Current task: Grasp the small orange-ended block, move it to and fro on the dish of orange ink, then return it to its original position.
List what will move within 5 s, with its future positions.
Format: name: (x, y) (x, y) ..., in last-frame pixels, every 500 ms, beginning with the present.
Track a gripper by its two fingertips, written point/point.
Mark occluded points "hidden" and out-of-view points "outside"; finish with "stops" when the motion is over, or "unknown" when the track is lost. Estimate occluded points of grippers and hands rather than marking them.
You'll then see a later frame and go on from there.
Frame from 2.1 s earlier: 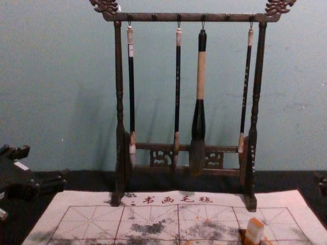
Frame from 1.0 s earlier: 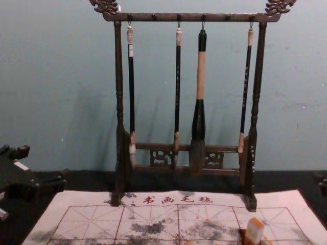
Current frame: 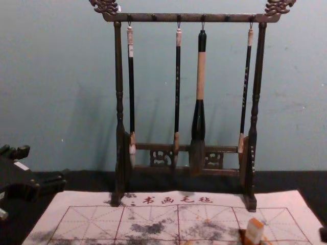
orange-ended ink block: (253, 235) (253, 235) (253, 235) (253, 235) (253, 235) (254, 235) (254, 230) (251, 198) (229, 166) (194, 187) (186, 219)
robot's right gripper: outside/(323, 232) outside/(284, 219) (230, 233)/(266, 211) (230, 234)/(266, 212) (231, 232)/(263, 213) (240, 227)/(256, 217) (246, 224)/(251, 221) (249, 182)/(254, 179) (222, 136)/(226, 134) (179, 175)/(183, 172) (175, 207)/(178, 203)

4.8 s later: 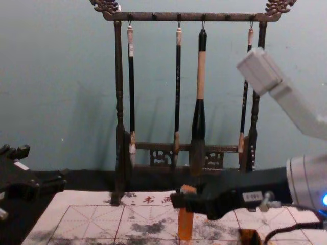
orange-ended ink block: (186, 213) (184, 229) (179, 231) (184, 235) (188, 240) (191, 242) (183, 240) (175, 237) (186, 236) (192, 240) (180, 243)
robot's right gripper: (176, 198)/(179, 194) (173, 215)/(176, 212) (168, 217)/(171, 213) (172, 218)/(175, 214) (182, 226)/(184, 222) (176, 242)/(179, 237) (159, 238)/(162, 234) (158, 228)/(161, 224) (175, 223)/(178, 219) (183, 234)/(185, 229) (167, 242)/(170, 237)

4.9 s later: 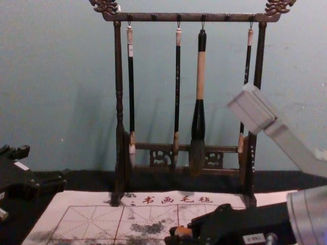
orange-ended ink block: (183, 243) (169, 241) (178, 234) (188, 237) (195, 239) (184, 242) (173, 240) (176, 237) (187, 234) (195, 212) (227, 205)
robot's right gripper: (171, 242)/(173, 237) (156, 235)/(160, 231) (167, 223)/(170, 219) (183, 224)/(186, 220) (186, 233)/(189, 229) (172, 237)/(175, 232) (161, 234)/(164, 229) (166, 225)/(169, 221) (177, 222)/(180, 218) (184, 199)/(187, 196) (236, 174)/(239, 172)

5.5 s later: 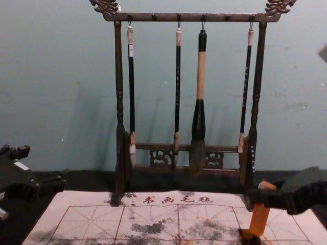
orange-ended ink block: (262, 208) (258, 215) (254, 222) (252, 227) (251, 230) (252, 233) (256, 235) stops
robot's right gripper: (252, 193)/(256, 190) (246, 200)/(250, 197) (246, 208)/(249, 205) (239, 219)/(242, 215) (239, 223)/(243, 219) (239, 223)/(243, 218) (231, 229)/(246, 212) (224, 223)/(250, 196) (258, 165)/(295, 146) (271, 185)/(310, 168) (270, 184)/(309, 166)

